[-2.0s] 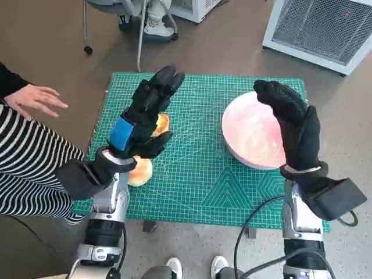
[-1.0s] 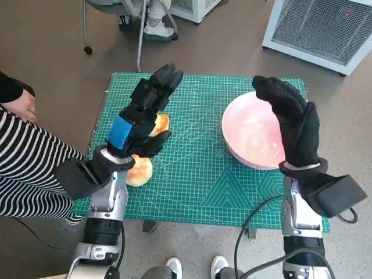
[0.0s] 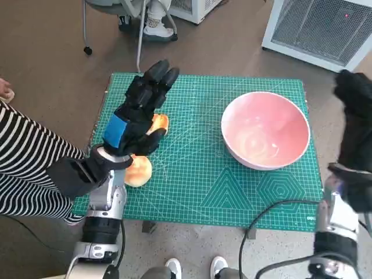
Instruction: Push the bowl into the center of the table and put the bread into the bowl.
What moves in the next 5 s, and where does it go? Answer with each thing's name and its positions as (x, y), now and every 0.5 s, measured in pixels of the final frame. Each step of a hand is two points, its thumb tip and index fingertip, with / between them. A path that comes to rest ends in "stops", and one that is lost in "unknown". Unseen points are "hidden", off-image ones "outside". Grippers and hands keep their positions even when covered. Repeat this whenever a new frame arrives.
pink bowl: (266, 131) (266, 131) (266, 131) (262, 131) (257, 131) (249, 132) (235, 133) (220, 134) (212, 135) stops
left robot hand: (164, 131)/(177, 69) (162, 130)/(175, 69) (158, 131)/(171, 70) (152, 133)/(164, 72) (146, 136)/(154, 74) (139, 138)/(146, 77) (136, 141)/(142, 80) (133, 143)/(138, 83) (135, 142)/(140, 84) (141, 141)/(147, 84) (149, 134)/(158, 74)
right robot hand: (371, 101)/(357, 74) (371, 110)/(371, 83) (371, 114)/(363, 95) (365, 112)/(348, 99) (352, 106)/(330, 98) (338, 101)/(310, 96) (318, 98)/(290, 94) (297, 95)/(270, 92) (288, 94)/(261, 91) (296, 74)/(269, 71) (312, 62)/(275, 47)
human hand: (2, 98)/(9, 96) (5, 101)/(13, 101) (4, 99)/(12, 100) (3, 97)/(10, 96) (1, 94)/(9, 91) (0, 92)/(7, 88) (1, 94)/(8, 91) (2, 95)/(9, 95) (1, 96)/(7, 95) (1, 95)/(7, 94) (1, 93)/(7, 92)

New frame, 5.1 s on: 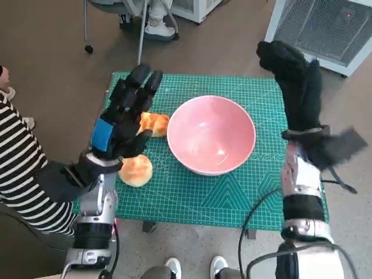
left robot hand: (151, 132)/(160, 72) (153, 124)/(167, 59) (154, 127)/(167, 57) (155, 129)/(167, 55) (146, 125)/(161, 62) (137, 121)/(155, 69) (136, 125)/(154, 80) (140, 133)/(156, 94) (141, 138)/(155, 102) (141, 138)/(157, 108) (141, 139)/(159, 114)
right robot hand: (315, 60)/(276, 42) (320, 89)/(269, 60) (317, 92)/(265, 62) (314, 94)/(262, 64) (319, 93)/(267, 63) (324, 91)/(272, 62) (328, 91)/(276, 62) (330, 92)/(278, 63) (334, 94)/(281, 65) (336, 97)/(284, 66) (339, 101)/(287, 69)
human hand: (1, 92)/(8, 91) (1, 96)/(8, 95) (2, 97)/(10, 96) (3, 98)/(12, 98) (5, 98)/(14, 98) (7, 98)/(17, 99) (7, 97)/(16, 97) (5, 97)/(13, 94) (5, 96)/(14, 92) stops

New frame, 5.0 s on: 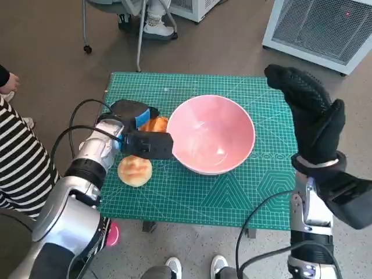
long ridged bread: (148, 126) (147, 127) (146, 127) (144, 123) (140, 96) (154, 64) (189, 77) (212, 98) (218, 121) (213, 136) (207, 142)
left robot hand: (141, 139)/(159, 114) (140, 139)/(157, 115) (140, 139)/(156, 115) (138, 135)/(153, 111) (134, 108)/(148, 83) (146, 78)/(156, 48) (178, 89)/(198, 62) (199, 107)/(224, 84) (203, 126)/(232, 107) (196, 138)/(232, 113) (179, 137)/(222, 91)
right robot hand: (339, 101)/(287, 69) (340, 102)/(287, 69) (341, 103)/(288, 70) (341, 105)/(288, 71) (340, 105)/(289, 72) (340, 105)/(289, 72) (340, 106)/(289, 74) (341, 110)/(291, 77) (345, 114)/(294, 80) (347, 115)/(297, 81) (348, 116)/(297, 81)
human hand: (5, 94)/(15, 91) (6, 96)/(16, 93) (8, 97)/(17, 95) (10, 98)/(19, 96) (13, 97)/(22, 96) (13, 98)/(22, 96) (11, 97)/(20, 96) (10, 97)/(20, 95) (9, 97)/(18, 95) stops

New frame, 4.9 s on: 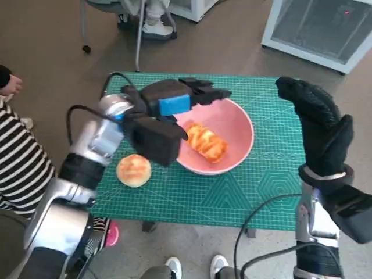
round bread bun: (135, 170) (135, 170) (135, 170) (135, 170) (135, 170) (136, 168) (140, 161) (139, 157) (135, 154) (144, 131) (194, 105)
left robot hand: (187, 137)/(230, 94) (146, 138)/(191, 81) (121, 154)/(159, 99) (115, 174)/(153, 125) (122, 189)/(156, 146) (133, 191)/(163, 153) (139, 179)/(165, 148) (140, 173)/(160, 154) (134, 170)/(156, 152) (144, 149)/(167, 128) (190, 123)/(220, 100)
human hand: (8, 96)/(17, 93) (9, 95)/(19, 92) (11, 96)/(20, 92) (11, 97)/(19, 97) (11, 98)/(20, 100) (11, 99)/(20, 102) (10, 100)/(19, 101) (8, 100)/(17, 102) (8, 100)/(17, 103) (9, 100)/(19, 101) (7, 101)/(15, 98)

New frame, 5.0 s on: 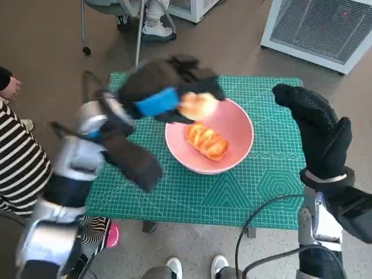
round bread bun: (198, 103) (214, 121) (213, 133) (211, 135) (201, 149) (201, 153) stops
left robot hand: (194, 121)/(224, 98) (210, 137)/(238, 119) (207, 150)/(238, 133) (203, 150)/(242, 122) (203, 145)/(240, 100) (196, 122)/(218, 64) (173, 113)/(190, 54) (158, 118)/(178, 57) (153, 115)/(170, 54) (157, 117)/(174, 57) (160, 119)/(177, 60)
right robot hand: (345, 119)/(296, 88) (347, 122)/(297, 90) (350, 124)/(300, 92) (351, 122)/(301, 89) (346, 117)/(298, 85) (346, 110)/(297, 78) (349, 100)/(301, 68) (345, 95)/(300, 63) (338, 89)/(293, 59) stops
human hand: (7, 101)/(15, 98) (7, 101)/(15, 98) (8, 100)/(16, 97) (9, 101)/(18, 100) (10, 102)/(20, 103) (9, 100)/(19, 101) (11, 100)/(20, 101) (11, 100)/(19, 102) (12, 100)/(21, 101) (11, 101)/(19, 103) (11, 102)/(20, 104)

